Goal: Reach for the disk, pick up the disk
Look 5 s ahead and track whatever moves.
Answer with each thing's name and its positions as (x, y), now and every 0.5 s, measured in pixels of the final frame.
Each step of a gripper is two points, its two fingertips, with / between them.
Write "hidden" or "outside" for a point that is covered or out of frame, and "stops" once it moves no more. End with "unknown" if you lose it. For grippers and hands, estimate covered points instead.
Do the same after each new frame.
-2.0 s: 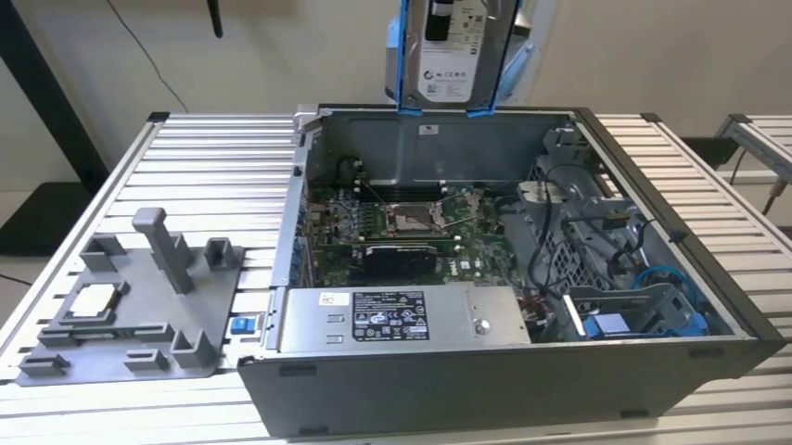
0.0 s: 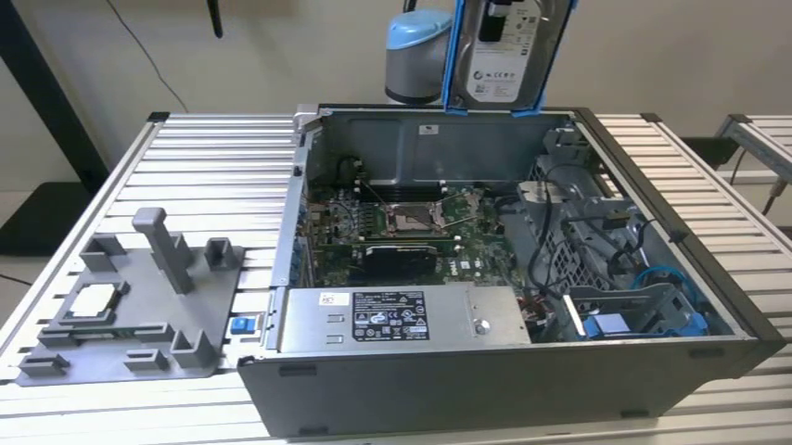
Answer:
hard disk in blue caddy: (506, 44) (518, 45) (530, 45) (541, 45) (551, 46) (553, 46) (553, 46) (554, 47) (559, 48) (568, 52) (579, 57)
gripper: (489, 36)/(489, 36) (502, 37)/(502, 37) (515, 37)/(515, 37) (527, 37)/(527, 37) (535, 37)/(535, 37) (536, 37)/(536, 37) (536, 37)/(536, 37) (537, 38)/(537, 38) (541, 40)/(541, 40) (551, 44)/(551, 44) (562, 49)/(562, 49)

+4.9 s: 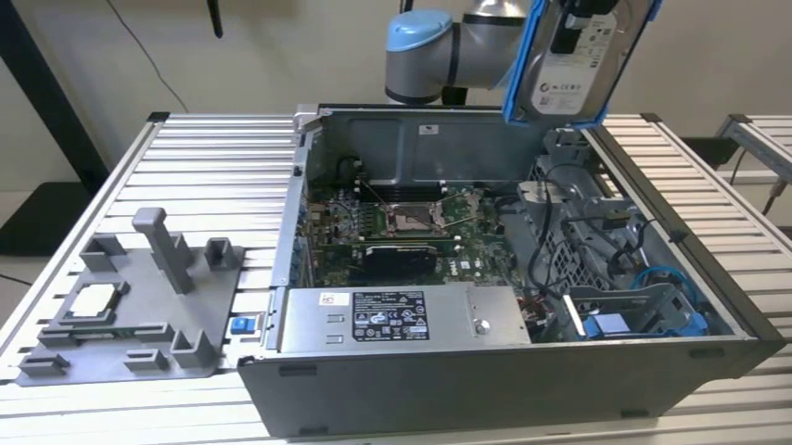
hard disk in blue caddy: (577, 56) (587, 61) (596, 66) (603, 70) (610, 73) (619, 78) (628, 83) (636, 88) (645, 93) (653, 97) (659, 101)
gripper: (559, 48)/(559, 48) (569, 54)/(569, 54) (577, 58)/(577, 58) (583, 62)/(583, 62) (589, 66)/(589, 66) (597, 71)/(597, 71) (605, 76)/(605, 76) (613, 80)/(613, 80) (621, 85)/(621, 85) (629, 90)/(629, 90) (637, 95)/(637, 95)

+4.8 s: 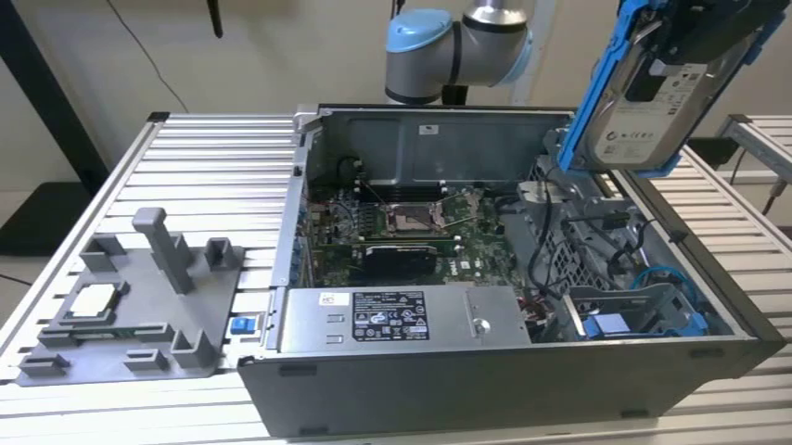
hard disk in blue caddy: (656, 99) (665, 105) (673, 112) (682, 120) (687, 129) (693, 138) (696, 145) (699, 150) (702, 156) (704, 163) (706, 171)
gripper: (634, 93)/(634, 93) (642, 98)/(642, 98) (651, 104)/(651, 104) (659, 112)/(659, 112) (667, 122)/(667, 122) (671, 131)/(671, 131) (675, 139)/(675, 139) (678, 145)/(678, 145) (680, 149)/(680, 149) stops

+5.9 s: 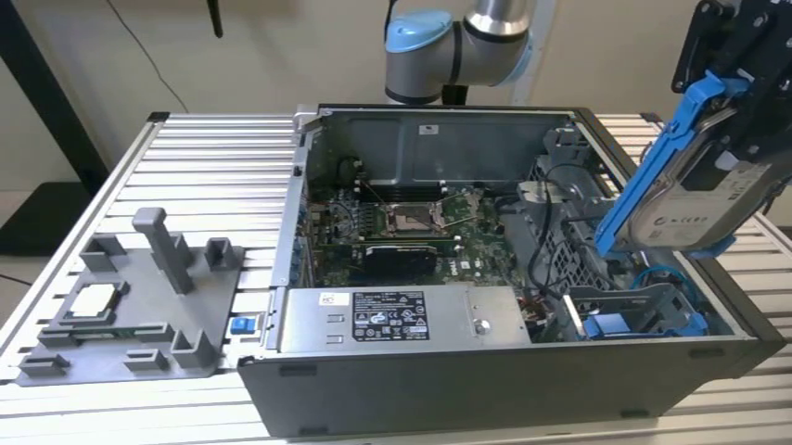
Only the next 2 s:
hard disk in blue caddy: (710, 184) (711, 195) (709, 204) (709, 216) (709, 224)
gripper: (689, 176)/(689, 176) (690, 188)/(690, 188) (688, 198)/(688, 198) (687, 208)/(687, 208) (688, 220)/(688, 220)

